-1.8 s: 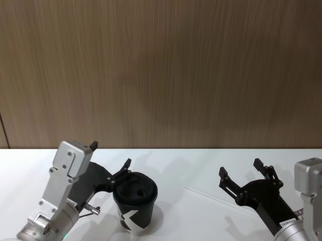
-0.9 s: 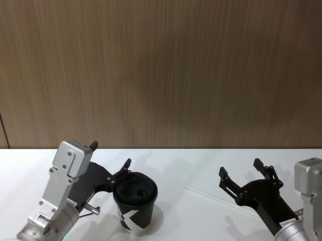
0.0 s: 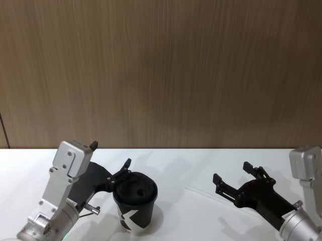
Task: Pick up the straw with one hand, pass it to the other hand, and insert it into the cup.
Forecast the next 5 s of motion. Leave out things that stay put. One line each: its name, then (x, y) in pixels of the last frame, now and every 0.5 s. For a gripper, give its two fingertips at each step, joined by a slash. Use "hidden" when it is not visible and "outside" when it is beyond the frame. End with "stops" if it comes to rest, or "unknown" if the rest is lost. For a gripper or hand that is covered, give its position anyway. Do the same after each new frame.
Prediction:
robot's right gripper: (216, 176)/(245, 164) (226, 179)/(250, 166) (235, 185)/(257, 173) (242, 195)/(262, 181) (244, 203)/(264, 188) (243, 210)/(261, 194) (243, 212)/(258, 198) (245, 214)/(253, 206) (244, 216)/(251, 210) stops

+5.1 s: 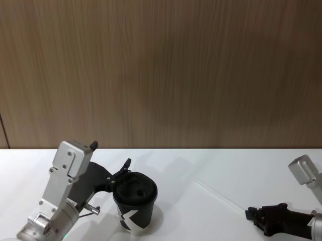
white straw: (232, 203) (232, 200) (230, 183) (227, 166) (215, 144) (179, 132) (145, 128) (135, 123) (132, 120) stops
robot's left gripper: (96, 142)/(128, 160) (96, 142)/(128, 160) (96, 142)/(128, 160) (96, 142)/(128, 160) (96, 142)/(128, 160) (96, 142)/(128, 160) (96, 142)/(128, 160) (96, 142)/(128, 160) (96, 142)/(128, 159) (91, 131)/(124, 146) (84, 119)/(116, 133)
robot's right gripper: (247, 214)/(249, 212) (249, 209)/(250, 208) (250, 197)/(251, 196) (247, 180)/(248, 179) (233, 162)/(234, 162) (198, 152)/(199, 151) (169, 151)/(169, 150) (159, 146)/(160, 145) (155, 143)/(156, 143) stops

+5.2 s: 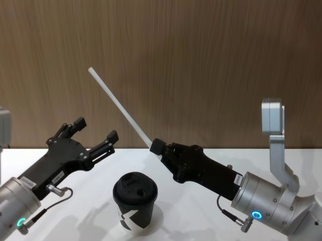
robot's left gripper: (83, 119)/(115, 132) (85, 124)/(113, 136) (94, 130)/(117, 142) (106, 128)/(125, 139) (115, 119)/(132, 130) (120, 108)/(137, 117) (124, 102)/(140, 110) (129, 99)/(140, 105) (129, 99)/(132, 100) (128, 99)/(129, 100) (128, 99)/(128, 99)

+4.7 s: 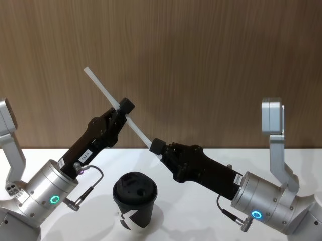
white straw: (128, 119) (128, 119) (127, 119) (128, 122) (129, 127) (130, 132) (130, 137) (129, 140) (127, 141) (127, 143) (129, 147)
robot's left gripper: (128, 99)/(129, 100) (129, 99)/(129, 99) (130, 100)/(130, 101) (131, 103)/(131, 104) (133, 109)/(134, 110) (135, 118)/(136, 119) (137, 122)/(137, 123) (136, 124)/(136, 125) (132, 125)/(133, 125) (134, 127)/(135, 128) (135, 130)/(136, 131)
robot's right gripper: (153, 143)/(154, 142) (150, 143)/(154, 140) (144, 146)/(157, 136) (151, 145)/(170, 130) (163, 146)/(182, 132) (166, 146)/(185, 132) stops

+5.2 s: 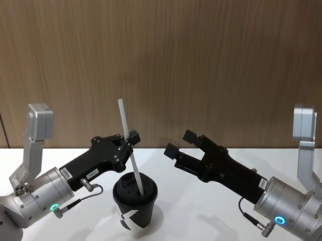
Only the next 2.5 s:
white straw: (130, 148) (133, 154) (144, 165) (150, 177) stops
robot's left gripper: (136, 133)/(137, 134) (139, 138)/(141, 140) (139, 137)/(150, 145) (131, 136)/(152, 152) (124, 139)/(148, 157) (121, 140)/(146, 158)

